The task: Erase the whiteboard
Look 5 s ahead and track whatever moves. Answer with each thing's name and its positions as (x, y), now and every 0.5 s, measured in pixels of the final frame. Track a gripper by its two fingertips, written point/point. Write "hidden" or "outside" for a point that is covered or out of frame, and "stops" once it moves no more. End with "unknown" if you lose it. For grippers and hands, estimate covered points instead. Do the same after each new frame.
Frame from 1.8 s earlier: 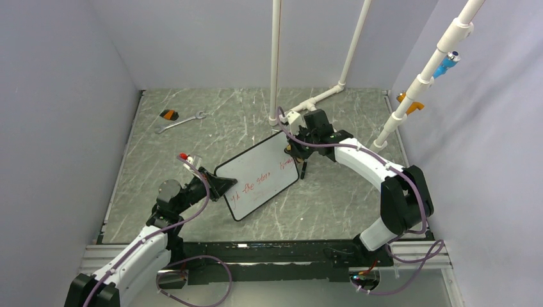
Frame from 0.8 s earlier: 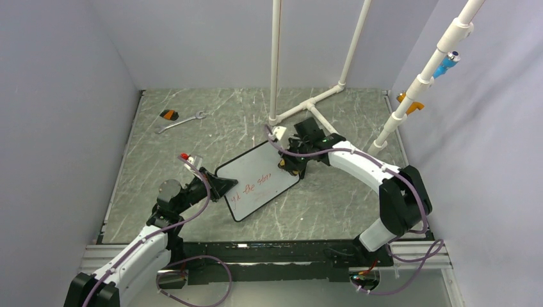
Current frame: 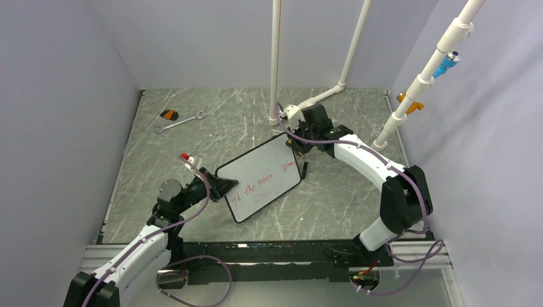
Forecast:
black-framed whiteboard: (259, 176) (261, 179) (262, 182) (263, 183) (264, 186) (265, 189) (266, 192) (265, 190) (263, 185) stops
yellow and black eraser: (294, 147) (287, 151) (280, 156) (256, 170) (255, 171) (254, 172) (254, 172) (255, 177) (270, 163) (266, 177) (283, 164)
robot's right gripper: (293, 146)/(294, 146) (251, 159)/(252, 158) (262, 158)/(263, 157) (253, 172)/(254, 171) (258, 160)/(258, 159) (232, 176)/(232, 175) (247, 175)/(247, 175) (268, 173)/(269, 172) (267, 164)/(267, 163) (266, 177)/(266, 176) (280, 163)/(281, 162)

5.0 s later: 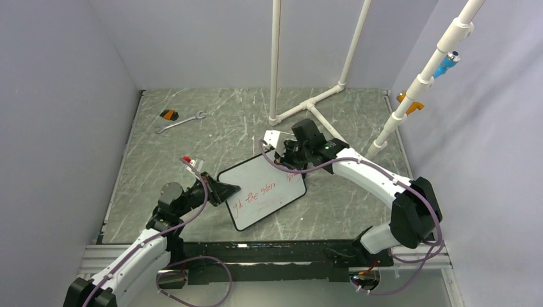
yellow and black eraser: (284, 163) (281, 173) (289, 167) (287, 168) (284, 171) (272, 183) (260, 197) (248, 212) (244, 219) stops
robot's right gripper: (283, 162)/(283, 162) (281, 174)/(281, 173) (291, 159)/(291, 158) (279, 176)/(279, 175) (285, 165)/(285, 164) (273, 179)/(273, 178) (251, 203)/(250, 202) (244, 201)/(243, 200) (243, 211)/(243, 210) (240, 200)/(240, 199) (243, 209)/(243, 208)

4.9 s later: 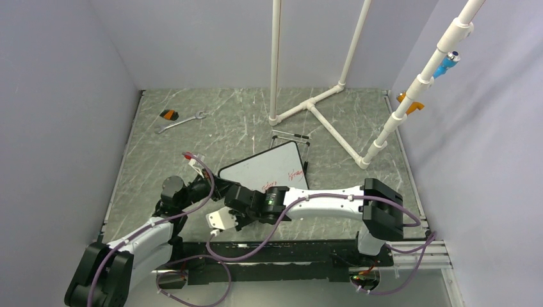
yellow and black eraser: (243, 217) (244, 211) (246, 205) (247, 203) (251, 195) (253, 195) (255, 191) (254, 193) (254, 192) (258, 194) (260, 195)
robot's right gripper: (243, 208)/(242, 207) (240, 203)/(240, 202) (243, 196)/(243, 195) (247, 204)/(246, 203) (254, 189)/(254, 188) (255, 208)/(255, 207) (259, 188)/(258, 187) (253, 203)/(252, 202) (259, 181)/(259, 180) (260, 201)/(260, 200) (263, 179)/(263, 178)

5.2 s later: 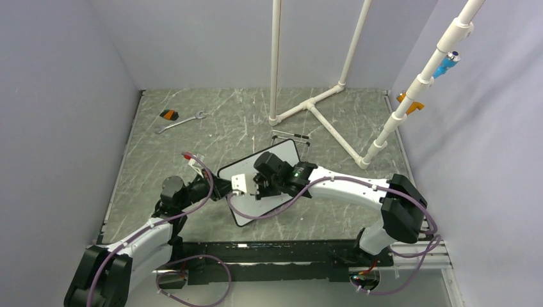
robot's right gripper: (263, 187)/(263, 186) (265, 192)/(265, 191) (261, 199)/(261, 198) (264, 174)/(264, 173) (266, 191)/(266, 190) (270, 172)/(270, 171) (270, 197)/(269, 197) (274, 171)/(274, 170) (270, 197)/(270, 196) (274, 174)/(274, 173) (274, 199)/(273, 198)

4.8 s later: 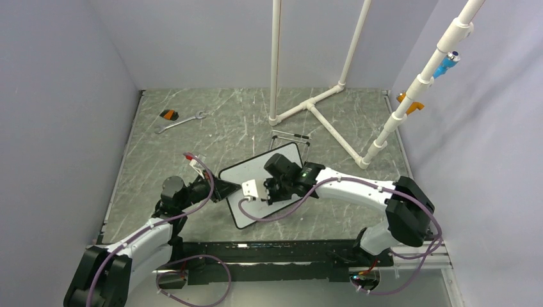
yellow and black eraser: (271, 196) (272, 187) (271, 195) (276, 181) (274, 191) (276, 183) (277, 183) (277, 190) (277, 195) (281, 176) (278, 193)
robot's right gripper: (273, 194)/(273, 193) (275, 176)/(275, 175) (273, 193)/(273, 192) (277, 175)/(277, 174) (274, 200)/(273, 199) (279, 173)/(279, 172) (276, 198)/(275, 197) (279, 173)/(280, 172) (278, 198)/(278, 197) (281, 173)/(282, 172) (280, 194)/(280, 193)

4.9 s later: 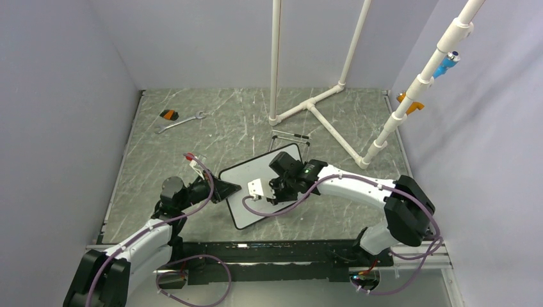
yellow and black eraser: (277, 196) (282, 173) (282, 180) (281, 187) (280, 193) (280, 189) (287, 177) (292, 168) (289, 174) stops
robot's right gripper: (280, 197)/(279, 196) (284, 172)/(284, 171) (282, 193)/(282, 192) (283, 180)/(283, 179) (286, 189)/(286, 188) (284, 183)/(284, 182) (293, 168)/(293, 167) (288, 181)/(288, 180) (299, 160)/(299, 159) (289, 187)/(289, 186) (298, 161)/(298, 161)

